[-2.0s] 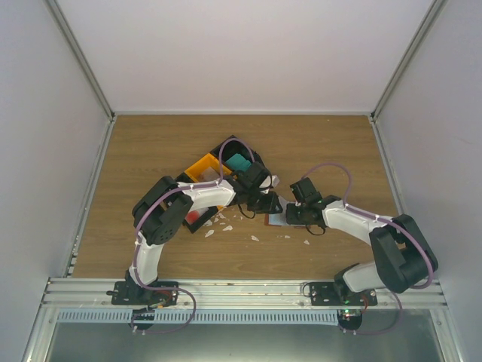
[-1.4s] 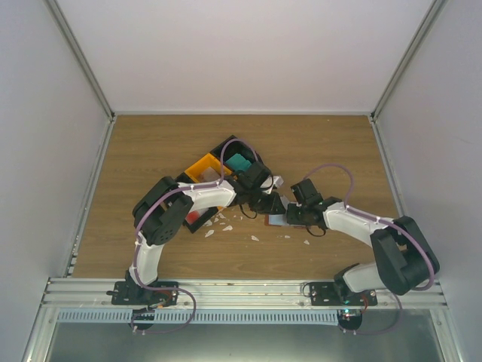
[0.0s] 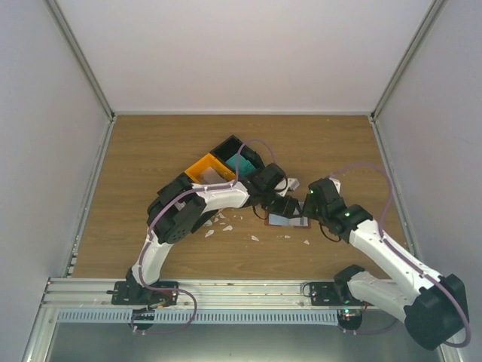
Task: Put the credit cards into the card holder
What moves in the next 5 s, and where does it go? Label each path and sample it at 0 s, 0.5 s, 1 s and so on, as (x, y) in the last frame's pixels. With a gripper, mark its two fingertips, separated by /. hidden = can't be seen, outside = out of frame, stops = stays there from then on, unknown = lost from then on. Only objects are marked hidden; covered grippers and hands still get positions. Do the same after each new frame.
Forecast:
robot's left gripper: (289, 211)/(302, 214) (250, 161)/(273, 170) (243, 155)/(252, 159) (239, 161)/(250, 166) (240, 163)/(246, 165) (246, 162)/(250, 164) (246, 164)/(251, 166) (247, 166)/(251, 167) (245, 169)/(247, 170) (243, 167)/(244, 167) (240, 148)/(241, 149)
robot's right gripper: (306, 202)/(320, 206) (277, 185)/(291, 187) (259, 172)/(268, 177) (253, 170)/(261, 174) (253, 169)/(259, 172) (253, 169)/(259, 173) (256, 172)/(262, 175) (256, 173)/(263, 176) (256, 174)/(263, 178) (257, 171)/(264, 174) (263, 162)/(272, 166)

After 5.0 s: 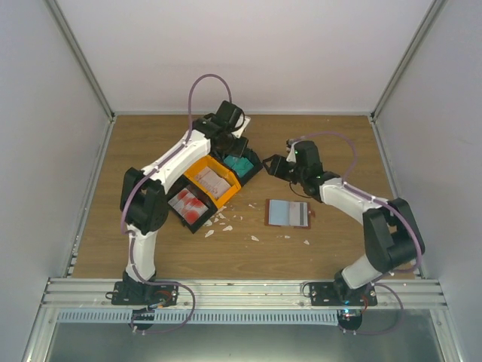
teal credit card: (238, 161) (257, 159) (265, 170) (264, 167) (263, 165) (266, 161) (266, 161) (266, 162) (266, 162) (265, 167) (264, 173)
robot's left gripper: (240, 148)/(241, 149) (254, 156)/(255, 156) (261, 166)/(261, 166) (258, 166)/(261, 164) (255, 167)/(259, 165) (246, 166)/(249, 166) (247, 172)/(248, 172) (251, 175)/(252, 175) (250, 174)/(252, 175) (251, 176)/(251, 177) (250, 180)/(250, 181)
robot's right gripper: (264, 162)/(273, 165) (265, 163)/(275, 164) (266, 172)/(271, 174) (264, 168)/(264, 168) (264, 165)/(264, 165) (266, 163)/(266, 163) (267, 164)/(267, 164) (266, 164)/(266, 164) (266, 164)/(266, 164) (265, 169)/(265, 169) (265, 178)/(265, 178)

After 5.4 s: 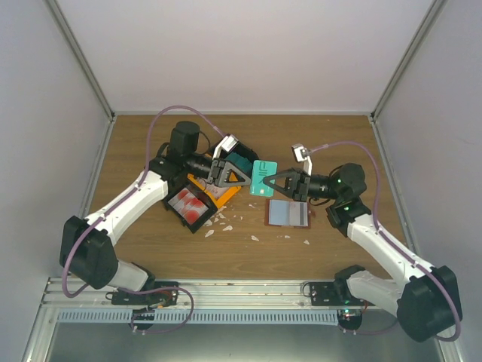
teal credit card: (263, 178) (261, 174) (259, 170) (249, 156) (242, 155) stops
robot's left gripper: (251, 181)/(250, 181) (251, 180)/(251, 181) (249, 174)/(249, 174) (239, 163)/(240, 163) (230, 160)/(231, 160) (228, 163)/(231, 157) (231, 160)/(235, 154) (235, 155)/(236, 154) stops
robot's right gripper: (264, 181)/(264, 180) (262, 179)/(262, 178) (260, 171)/(260, 171) (249, 155)/(249, 157) (243, 151)/(243, 151) (242, 146)/(242, 146) (239, 149)/(239, 150) (242, 152)/(243, 155) (252, 158)/(253, 159) (250, 159)/(251, 161) (248, 156)/(248, 156)

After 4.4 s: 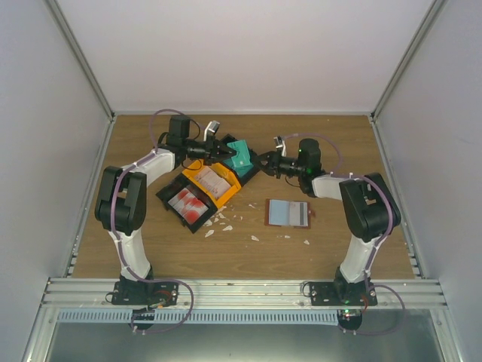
teal credit card: (240, 154) (240, 152) (243, 151) (251, 151) (259, 152) (265, 154) (267, 166) (268, 179) (275, 200) (281, 212) (285, 207)
teal credit card: hidden (238, 152) (236, 155) (235, 158) (236, 161) stops
robot's left gripper: (236, 154)/(236, 154) (235, 153)/(235, 152) (232, 156)/(232, 155) (229, 159)/(230, 157) (235, 156)/(238, 153) (231, 159)/(242, 154) (257, 168)/(262, 165) (264, 169)/(264, 169) (271, 201)/(272, 201) (277, 215)/(278, 215) (282, 208)/(282, 208)
robot's right gripper: (251, 160)/(251, 161) (248, 156)/(249, 157) (252, 155)/(252, 155) (260, 156)/(260, 156) (267, 154)/(267, 154) (272, 158)/(272, 158) (273, 170)/(273, 170) (277, 172)/(278, 173) (298, 192)/(309, 197) (303, 219)/(317, 225) (303, 220)/(316, 225)

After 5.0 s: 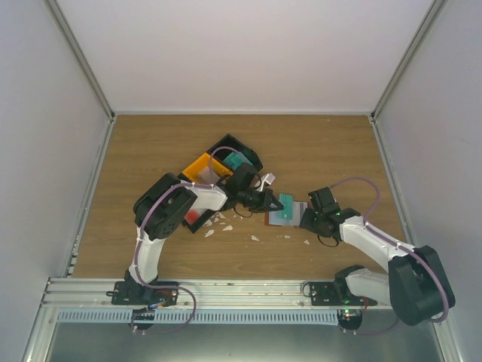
teal credit card: (285, 207) (283, 207) (282, 210) (286, 213) (290, 213) (294, 212) (296, 211) (298, 212) stops
robot's left gripper: (282, 208)/(282, 208) (280, 209)/(281, 208) (280, 212)/(280, 212) (282, 215)/(283, 215) (287, 215)/(287, 215) (289, 213)/(289, 212) (292, 212)/(292, 212) (293, 213)/(294, 213) (294, 215)/(295, 214) stops

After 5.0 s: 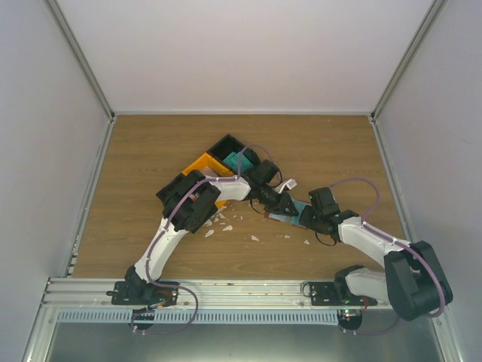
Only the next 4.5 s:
teal credit card: (240, 161) (240, 161) (240, 162) (241, 163) (241, 163) (241, 163) (241, 163) (241, 163) (242, 164) (248, 172)
robot's left gripper: (295, 216)/(298, 216) (288, 216)/(297, 216) (278, 201)/(290, 203) (231, 177)/(239, 177) (219, 185)/(229, 186) (218, 183)/(229, 185) (217, 181)/(229, 184) (214, 183)/(226, 185) (216, 185)/(225, 187) (222, 193)/(230, 196)
robot's right gripper: (303, 216)/(311, 220) (303, 215)/(309, 218) (305, 196)/(314, 200) (278, 200)/(286, 202) (277, 207)/(287, 210) (280, 204)/(295, 208) (253, 192)/(266, 193) (244, 197)/(256, 197) stops

